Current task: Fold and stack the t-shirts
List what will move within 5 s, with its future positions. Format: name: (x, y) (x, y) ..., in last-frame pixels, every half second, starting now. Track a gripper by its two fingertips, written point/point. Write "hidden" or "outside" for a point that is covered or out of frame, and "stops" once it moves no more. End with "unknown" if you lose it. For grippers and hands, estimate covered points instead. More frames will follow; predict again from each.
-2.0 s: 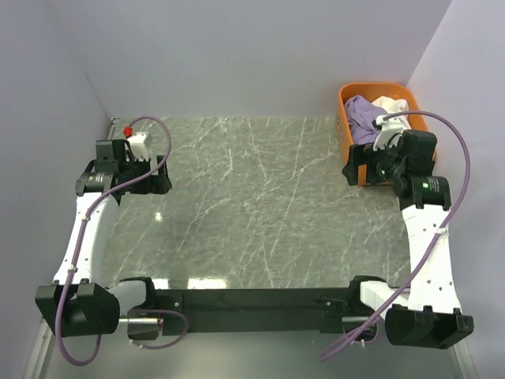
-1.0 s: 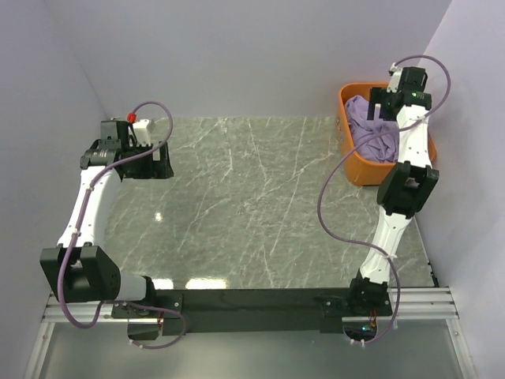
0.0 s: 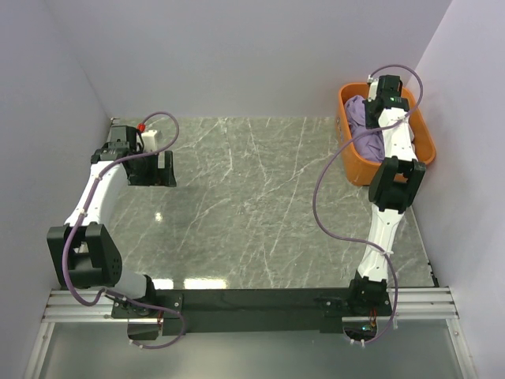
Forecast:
purple t-shirt: (375, 131) (377, 123) (382, 98) (365, 106) (292, 201) (269, 220) (267, 219) (259, 221) (238, 228) stops
robot's left gripper: (151, 184)/(176, 184) (151, 180)/(176, 181) (153, 172)/(177, 171) (151, 169)/(176, 167) (152, 173)/(177, 174) (170, 177)/(190, 188) (218, 162)/(230, 172) (217, 181)/(221, 183) (171, 216)/(176, 218) (185, 180)/(196, 188) (196, 179)/(203, 190)
robot's right gripper: (372, 127)/(372, 127) (386, 91)/(386, 91) (406, 19)/(406, 19) outside (278, 90)/(278, 90) (285, 163)/(301, 155) (299, 235)/(309, 227) (294, 247)/(303, 239) (290, 230)/(290, 230) (280, 226)/(286, 220) (274, 227)/(276, 226)

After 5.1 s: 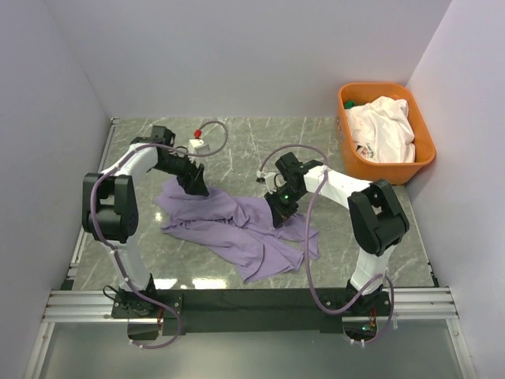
purple t-shirt: (238, 228) (238, 228) (238, 228) (238, 228) (238, 228) (238, 220) (245, 192) (279, 163) (247, 166) (215, 187) (202, 208)
robot's left gripper: (203, 182)/(209, 194) (218, 193)/(219, 199) (210, 211)/(210, 211) (199, 219)/(198, 230) (218, 186)/(219, 202) (216, 199)/(216, 199) (196, 132)/(196, 132) (207, 140)/(207, 140) (180, 126)/(180, 126) (118, 190)/(134, 176) (169, 165)/(184, 169)
robot's right gripper: (274, 226)/(274, 226) (275, 222)/(276, 221) (274, 224)/(278, 221) (275, 226)/(275, 226) (282, 229)/(282, 229) (287, 224)/(287, 224) (303, 129)/(303, 129) (377, 84)/(377, 84) (293, 35)/(293, 35) (224, 149)/(231, 127) (287, 203)/(296, 189)

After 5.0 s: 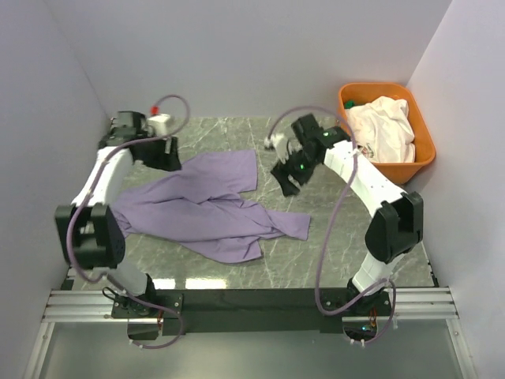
purple t-shirt: (202, 208) (202, 208) (202, 208) (202, 208) (202, 208) (202, 208) (204, 207) (207, 205) (216, 151) (215, 122) (220, 146)
robot's left gripper: (165, 164)/(181, 168) (174, 169)/(187, 173) (174, 165)/(187, 169) (187, 140)/(201, 145) (223, 141)/(235, 151) (240, 144)/(251, 157) (244, 147)/(250, 157) (223, 134)/(223, 134) (124, 35)/(124, 35) (78, 37)/(78, 37) (9, 76)/(9, 76)
robot's right gripper: (284, 196)/(294, 182) (304, 249)/(309, 237) (300, 240)/(303, 232) (301, 240)/(301, 240) (302, 246)/(302, 246) (304, 248)/(304, 248) (308, 245)/(308, 245) (319, 220)/(319, 220) (331, 121)/(331, 121) (363, 85)/(363, 85) (456, 77)/(456, 77)

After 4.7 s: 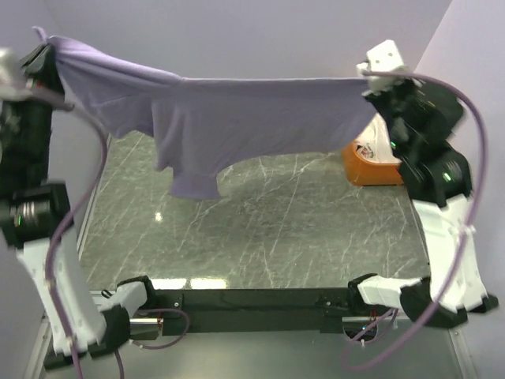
purple t-shirt: (213, 117) (226, 172) (243, 225) (232, 218) (220, 195) (219, 186) (219, 186) (219, 187) (215, 197) (209, 191) (208, 190)
robot's left gripper: (47, 43)/(47, 43) outside (118, 151)/(118, 151) (137, 164)/(137, 164) (131, 122)/(141, 121) (126, 123)/(140, 122) (143, 154)/(149, 153) (132, 176)/(136, 175) (124, 186)/(129, 185) (131, 148)/(141, 148) (121, 131)/(138, 133)
robot's right gripper: (396, 77)/(396, 77) (487, 72)/(487, 72) (334, 110)/(334, 110) (290, 139)/(290, 139) (294, 118)/(299, 108) (298, 127)/(307, 112) (294, 164)/(298, 158) (296, 192)/(300, 187) (297, 216)/(300, 212) (290, 199)/(297, 194) (295, 198)/(303, 190)

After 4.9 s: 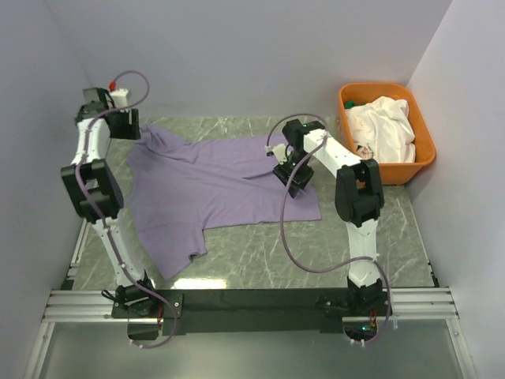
purple t-shirt: (208, 190) (208, 190) (211, 194) (215, 202) (215, 202) (215, 202) (217, 202) (220, 202) (223, 202) (223, 202) (220, 208)
robot's left gripper: (124, 135)/(141, 136) (147, 200)/(157, 204) (144, 229)/(153, 234) (131, 227)/(141, 235) (134, 169)/(147, 173) (139, 169)/(152, 171) (138, 193)/(151, 195) (133, 208)/(145, 211) (132, 223)/(143, 227) (155, 164)/(163, 167) (149, 194)/(155, 196)
robot's right gripper: (293, 197)/(301, 190) (304, 208)/(308, 203) (306, 219)/(310, 214) (304, 230)/(308, 225) (287, 166)/(292, 162) (295, 165)/(299, 162) (312, 171)/(315, 169) (316, 174)/(320, 171) (311, 177)/(315, 173) (299, 166)/(303, 164) (295, 183)/(298, 181)

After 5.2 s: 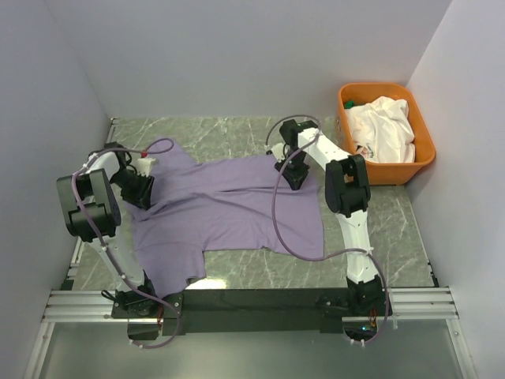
robot's left gripper: (143, 207)/(150, 209) (132, 139)/(146, 142) (140, 146)/(153, 147) (139, 145)/(153, 147) (138, 140)/(152, 141) (137, 137)/(151, 138) (149, 137)/(161, 138) (152, 139)/(162, 140) (149, 134)/(158, 135) (150, 138)/(158, 139) (159, 138)/(159, 138)
robot's right gripper: (294, 191)/(297, 189) (296, 155)/(308, 148) (295, 152)/(305, 146) (294, 157)/(303, 152) (299, 155)/(302, 154) (301, 156)/(301, 156) stops

